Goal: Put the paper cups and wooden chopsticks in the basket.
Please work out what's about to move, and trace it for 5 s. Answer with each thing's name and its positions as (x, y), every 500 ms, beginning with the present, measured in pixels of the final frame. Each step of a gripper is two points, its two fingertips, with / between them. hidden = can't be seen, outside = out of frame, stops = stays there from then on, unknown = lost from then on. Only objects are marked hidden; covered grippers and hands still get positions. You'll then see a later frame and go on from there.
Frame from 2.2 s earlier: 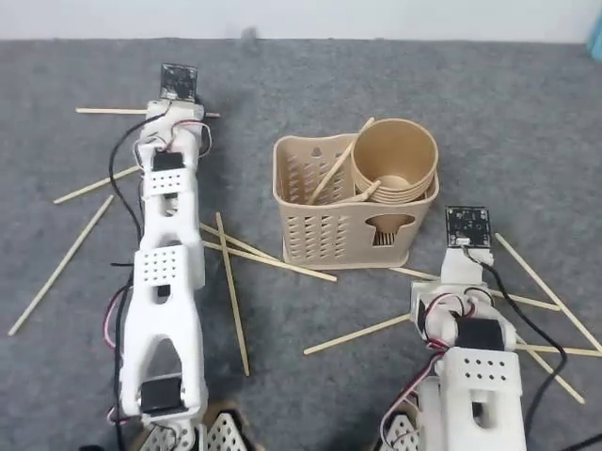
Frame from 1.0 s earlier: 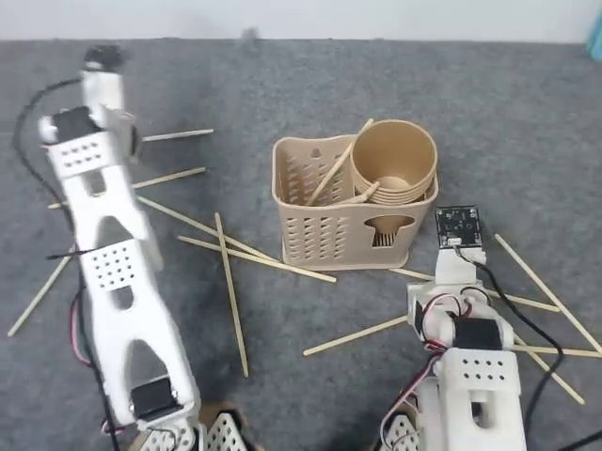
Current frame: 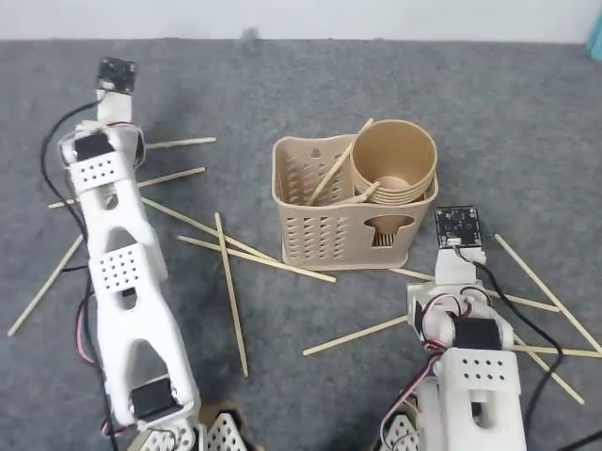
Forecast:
wooden chopstick: (141, 147) (147, 199) (150, 252) (150, 254) (150, 255) (150, 255) (151, 254) (151, 253) (148, 250) (144, 255) (131, 231)
wooden chopstick: (127, 188) (134, 210) (156, 263) (173, 283) (176, 288) (177, 288) (176, 286) (177, 293) (179, 301) stops
wooden chopstick: (62, 265) (60, 278) (64, 305) stops
wooden chopstick: (210, 230) (211, 238) (215, 265) (214, 267) stops
wooden chopstick: (257, 258) (256, 262) (253, 273) stops
left gripper: (109, 162)/(128, 163) (116, 200)/(132, 211) (129, 242)/(146, 256) (127, 260)/(145, 278) (137, 247)/(155, 264) (171, 225)/(187, 241) (182, 225)/(195, 241) (192, 224)/(201, 243) (199, 228)/(204, 239) (199, 230)/(203, 238) (188, 186)/(194, 195)

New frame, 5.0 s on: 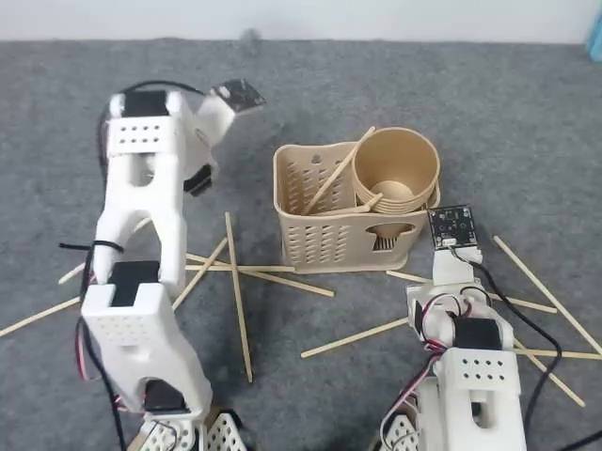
wooden chopstick: (131, 231) (124, 195) (173, 157) (219, 126) (261, 119) (288, 144) (309, 180) (329, 185) (331, 181) stops
left gripper: (188, 186)/(194, 195) (150, 113)/(159, 116) (177, 75)/(191, 77) (201, 54)/(217, 56) (234, 64)/(250, 65) (269, 99)/(283, 98) (299, 142)/(325, 152) (273, 172)/(323, 184) (212, 192)/(248, 195) (194, 209)/(222, 209) (203, 224)/(230, 224)

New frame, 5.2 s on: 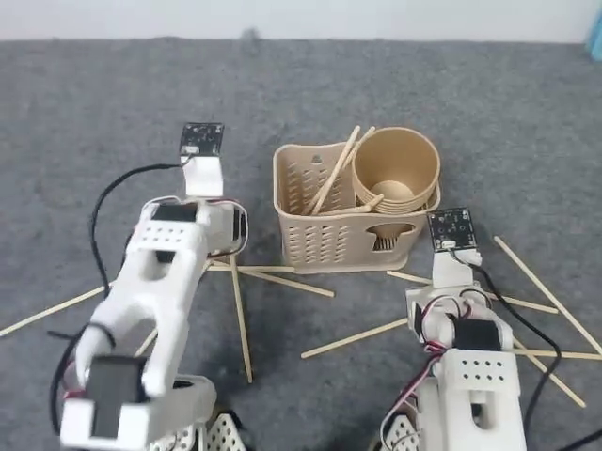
wooden chopstick: (239, 297) (229, 297) (214, 298) (206, 263) (170, 190) (179, 129) (260, 113) (293, 160) (313, 175) (333, 179) (333, 179)
left gripper: (207, 230)/(233, 230) (213, 233)/(231, 233) (215, 235)/(224, 235) (202, 184)/(212, 184) (150, 127)/(164, 124) (126, 98)/(147, 95) (227, 63)/(244, 61) (277, 107)/(290, 106) (240, 156)/(266, 155) (185, 200)/(228, 199) (184, 247)/(192, 247)
right gripper: (446, 301)/(455, 301) (446, 301)/(455, 301) (446, 301)/(455, 301) (446, 301)/(455, 301) (446, 301)/(455, 301) (446, 301)/(455, 301) (446, 301)/(455, 301) (446, 301)/(455, 301) (446, 301)/(455, 301) (446, 301)/(455, 301) (472, 308)/(482, 308)

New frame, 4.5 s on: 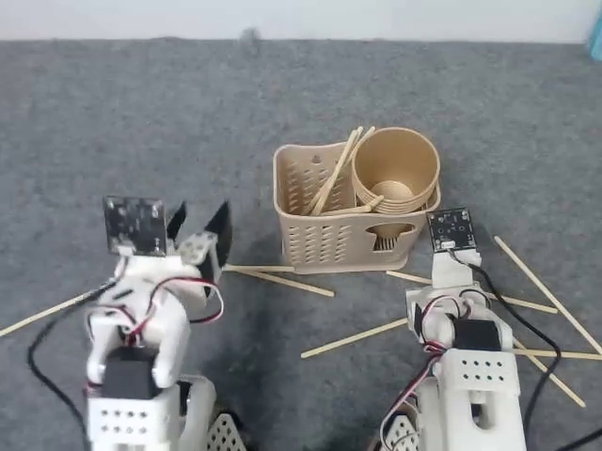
wooden chopstick: (551, 298) (551, 298) (551, 298) (551, 298) (551, 298) (551, 298) (543, 319) (559, 283) (557, 254) (513, 208) (423, 106)
left gripper: (185, 200)/(228, 199) (184, 247)/(192, 247) (179, 250)/(187, 251) (187, 256)/(196, 256) stops
right gripper: (446, 301)/(455, 301) (472, 308)/(482, 308) (540, 291)/(555, 289) (536, 268)/(558, 256) (505, 248)/(527, 237) (499, 257)/(519, 244) (504, 254)/(512, 248) (539, 212)/(548, 208) (569, 179)/(579, 177) (558, 128)/(572, 132) (485, 26)/(503, 35)

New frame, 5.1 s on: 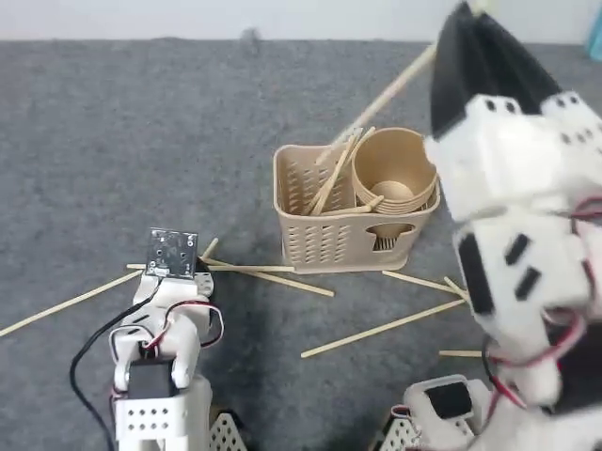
wooden chopstick: (401, 82) (367, 131) (348, 160) (338, 177) stops
left gripper: (187, 256)/(196, 256) (187, 256)/(196, 256) (187, 256)/(196, 256) (187, 256)/(196, 256) (187, 256)/(196, 257) (181, 259)/(190, 261) (149, 274)/(162, 277) (128, 270)/(148, 283) (106, 263)/(124, 278) (107, 268)/(123, 282) (113, 275)/(126, 288)
right gripper: (465, 2)/(483, 11) (406, 58)/(422, 64) (377, 100)/(397, 102) (367, 134)/(398, 130) (403, 199)/(427, 196) (442, 261)/(456, 262) (448, 281)/(458, 282) stops

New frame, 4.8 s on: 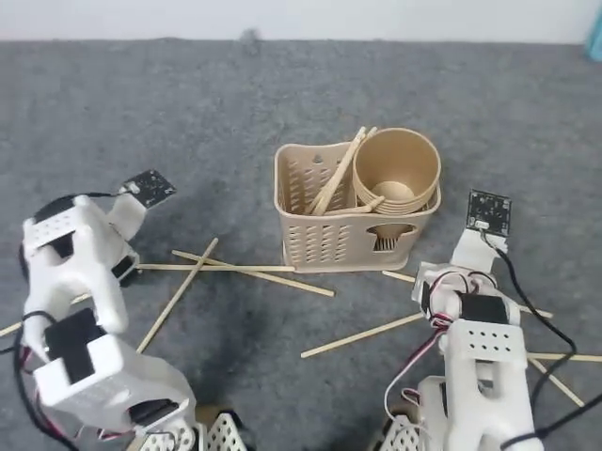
wooden chopstick: (64, 305) (64, 313) (64, 318) hidden hidden (158, 117) (274, 90) (291, 160) (331, 177) stops
left gripper: (111, 272)/(126, 287) (116, 279)/(125, 289) (108, 274)/(115, 282) (81, 252)/(88, 260) (58, 193)/(70, 193) (117, 57)/(132, 54) (239, 35)/(253, 33) (269, 86)/(306, 94) (200, 135)/(243, 137) (174, 230)/(205, 236) (192, 246)/(220, 256)

